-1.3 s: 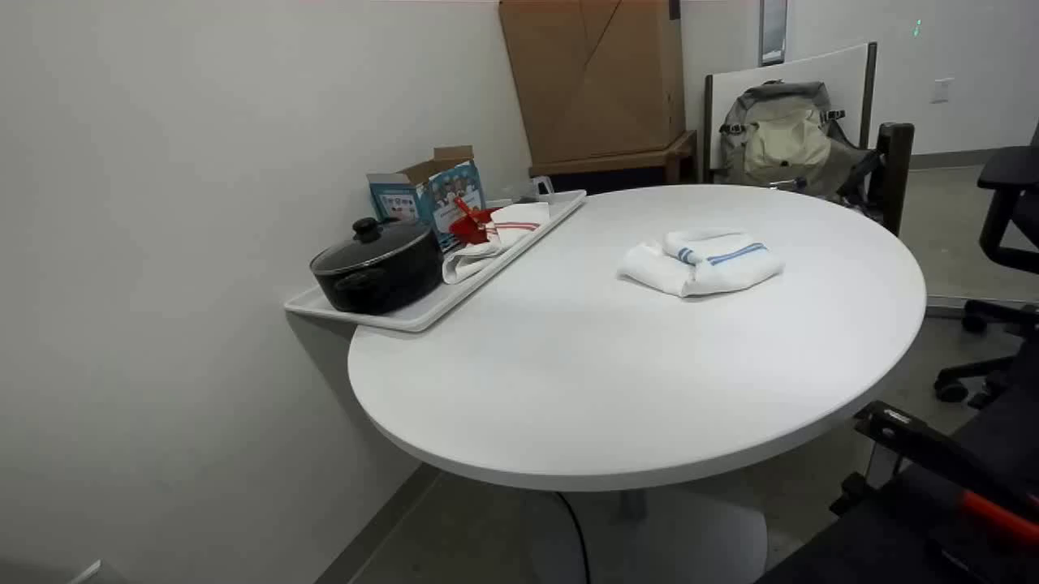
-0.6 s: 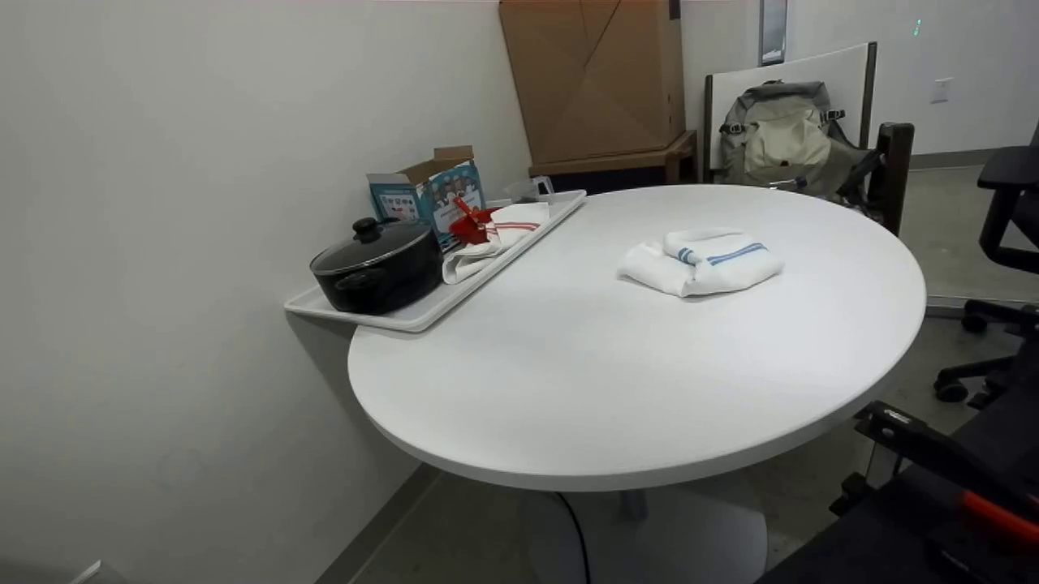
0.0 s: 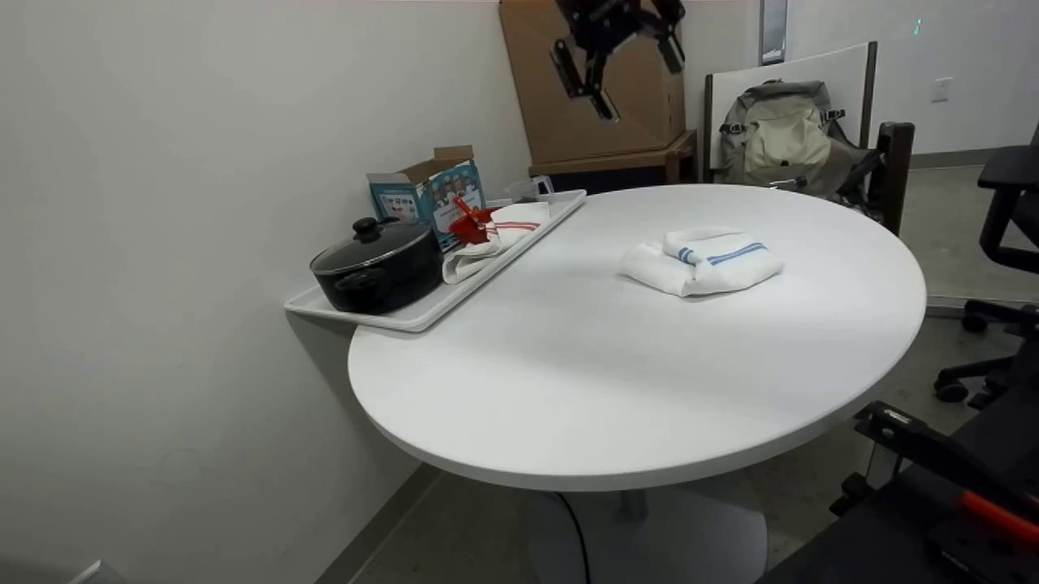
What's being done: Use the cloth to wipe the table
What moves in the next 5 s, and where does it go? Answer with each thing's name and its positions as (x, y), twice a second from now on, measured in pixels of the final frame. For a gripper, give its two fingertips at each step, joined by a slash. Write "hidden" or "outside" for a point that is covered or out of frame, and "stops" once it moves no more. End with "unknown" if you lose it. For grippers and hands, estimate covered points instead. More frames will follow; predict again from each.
white cloth with blue stripes: (701, 264) (701, 264) (701, 264) (701, 264) (701, 264) (701, 264) (692, 267) (661, 283) (591, 331) (537, 372) (574, 348)
gripper: (677, 68)/(619, 116) (674, 146)/(632, 172) (651, 193)/(612, 212) (714, 199)/(669, 219) (722, 223)/(675, 243) (718, 248)/(674, 268) (696, 269)/(679, 279) (657, 286)/(653, 289) (589, 333)/(586, 337) (521, 371)/(519, 377) (534, 365)/(531, 370)

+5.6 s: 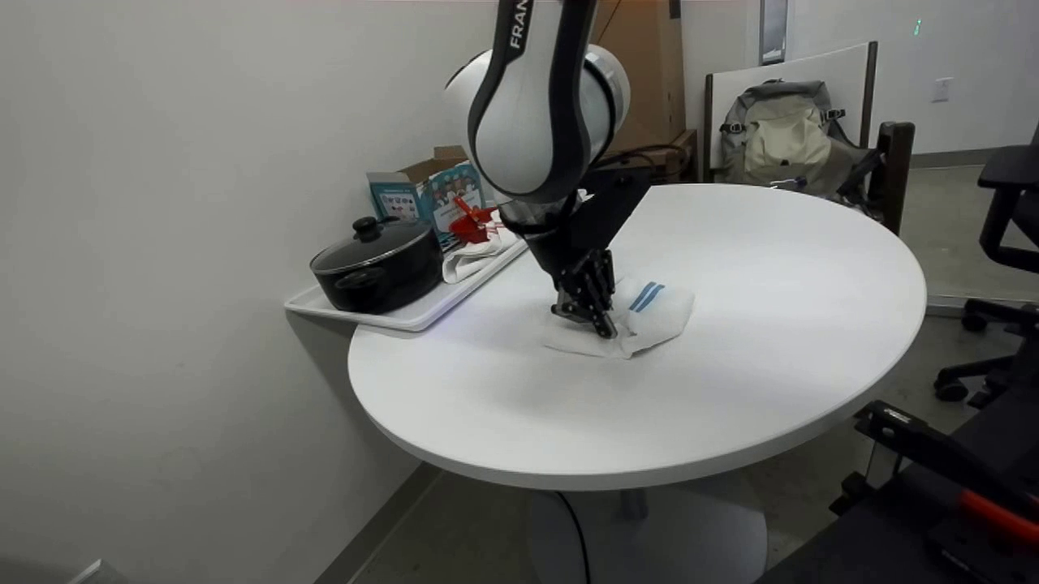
white cloth with blue stripes: (619, 320) (706, 274) (768, 244) (791, 239) (815, 233) (793, 255) (719, 306) (655, 372) (668, 375) (746, 340) (823, 294)
gripper: (610, 332)/(608, 337) (693, 276)/(690, 280) (764, 251)/(760, 254) (776, 250)/(771, 252) (804, 245)/(798, 246) (791, 252)/(786, 255) (705, 310)/(700, 313) (629, 383)/(624, 389) (649, 386)/(645, 392) (725, 352)/(720, 357) (805, 291)/(799, 295)

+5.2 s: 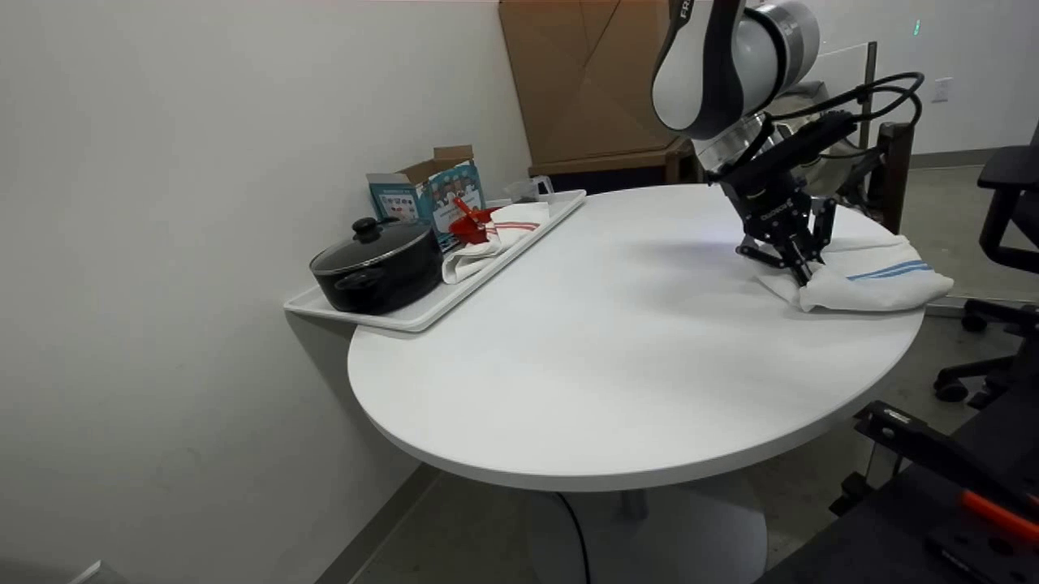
white cloth with blue stripes: (854, 276) (835, 290) (720, 354) (672, 364) (691, 328) (710, 291) (794, 255) (822, 246) (713, 264) (604, 298) (513, 326)
gripper: (821, 284)/(815, 288) (814, 289)/(808, 292) (704, 359)/(698, 363) (557, 351)/(550, 354) (611, 340)/(604, 342) (678, 297)/(672, 299) (763, 259)/(757, 260) (797, 251)/(790, 252) (691, 272)/(686, 273) (561, 309)/(555, 310) (489, 347)/(483, 350)

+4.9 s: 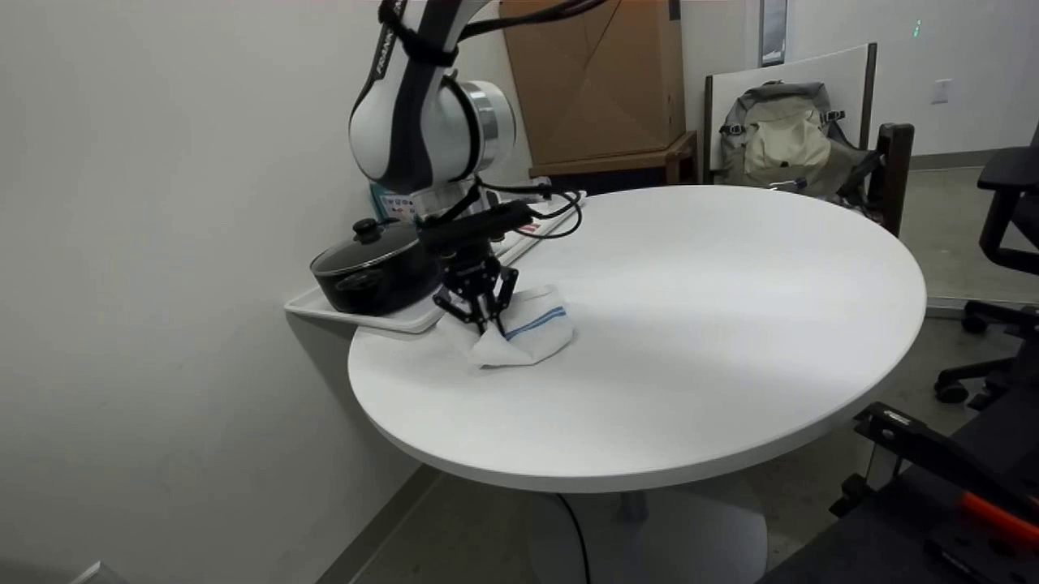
white cloth with blue stripes: (510, 328) (534, 313) (558, 299) (621, 270) (681, 250) (668, 265) (589, 337) (571, 406) (628, 365) (696, 308) (719, 280)
gripper: (499, 339)/(493, 341) (443, 400)/(437, 404) (512, 337)/(507, 341) (616, 276)/(611, 278) (692, 246)/(688, 249) (655, 275)/(650, 277) (581, 342)/(576, 345) (555, 410)/(550, 416) (617, 378)/(612, 383) (678, 328)/(673, 332) (740, 259)/(736, 262)

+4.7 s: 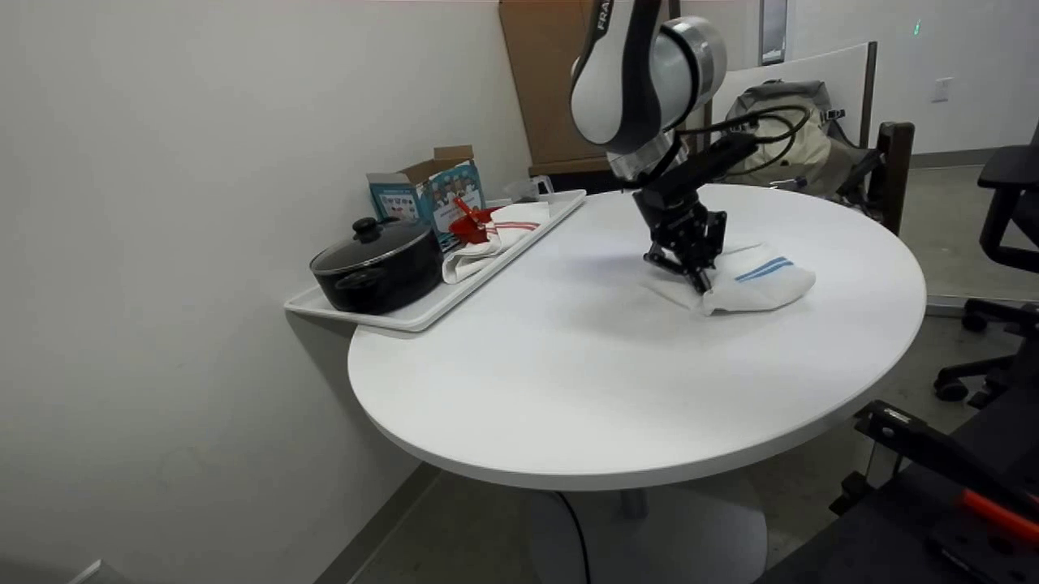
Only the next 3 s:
white cloth with blue stripes: (731, 279) (709, 282) (686, 287) (653, 313) (646, 318) stops
gripper: (714, 289)/(709, 292) (732, 260)/(727, 263) (663, 297)/(659, 300) (644, 308)/(627, 321) (658, 239)/(621, 268) (664, 165)/(614, 196) (698, 104)/(642, 133)

